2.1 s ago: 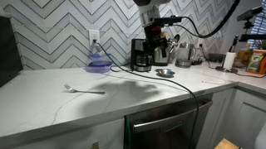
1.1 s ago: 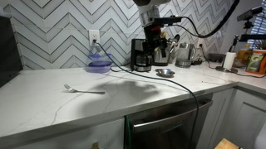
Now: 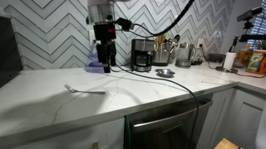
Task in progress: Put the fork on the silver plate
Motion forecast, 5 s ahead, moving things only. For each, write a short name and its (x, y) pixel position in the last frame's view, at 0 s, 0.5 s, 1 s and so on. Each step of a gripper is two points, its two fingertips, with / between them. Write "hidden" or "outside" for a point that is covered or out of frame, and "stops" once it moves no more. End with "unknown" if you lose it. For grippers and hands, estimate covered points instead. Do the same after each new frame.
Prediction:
gripper: (114, 65)/(108, 72) (109, 68)/(104, 74) (102, 70)/(96, 77) (96, 77)/(90, 84) (91, 82)/(84, 89) (87, 88)/(83, 93) (86, 90)/(84, 93) (84, 90)/(83, 92) (84, 90)/(82, 92) (83, 90)/(81, 93) (82, 92)/(81, 93)

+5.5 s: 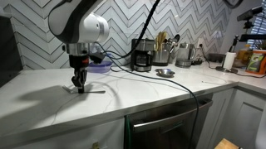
silver fork: (84, 91) (87, 82) (100, 69) (123, 59) (143, 56) (148, 56) (152, 58) (159, 60) (167, 63) (170, 67) (172, 71)
gripper: (82, 92)/(81, 92) (85, 83)/(84, 84) (98, 68)/(98, 69) (123, 56)/(122, 57) (147, 57)/(147, 57) (148, 57)/(147, 57) (149, 57)/(149, 57) (164, 58)/(163, 59) (169, 64)/(169, 64) (171, 69)/(171, 69) (172, 73)/(172, 73)

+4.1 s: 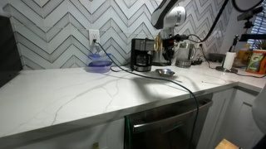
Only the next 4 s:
silver fork: (169, 64) (171, 68) (172, 72) (171, 73) (169, 73) stops
gripper: (170, 66)/(169, 66) (172, 70)/(171, 70) (172, 74)/(172, 74) (172, 74)/(171, 75) (170, 74)/(170, 74) (170, 74)/(169, 75) (171, 70)/(167, 71) (172, 59)/(165, 61) (171, 43)/(159, 45)

